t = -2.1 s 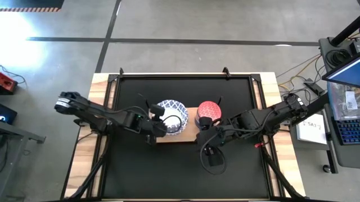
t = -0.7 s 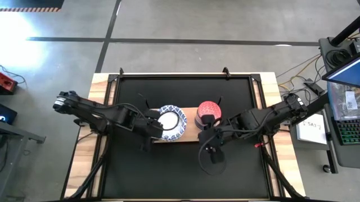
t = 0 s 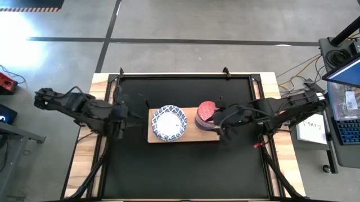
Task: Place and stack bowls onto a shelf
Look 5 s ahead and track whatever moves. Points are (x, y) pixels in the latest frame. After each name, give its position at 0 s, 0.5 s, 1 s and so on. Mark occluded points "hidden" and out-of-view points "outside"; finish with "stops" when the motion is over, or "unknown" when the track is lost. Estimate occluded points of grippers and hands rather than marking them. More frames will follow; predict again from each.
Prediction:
left gripper: (143, 118) (141, 118) (140, 118) (139, 118) (139, 119) (139, 120) (139, 120) (139, 120) (139, 120) (139, 109) (137, 98)

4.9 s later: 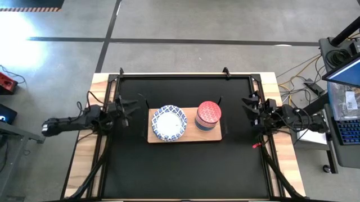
left gripper: (138, 101) (130, 88) (119, 77) stops

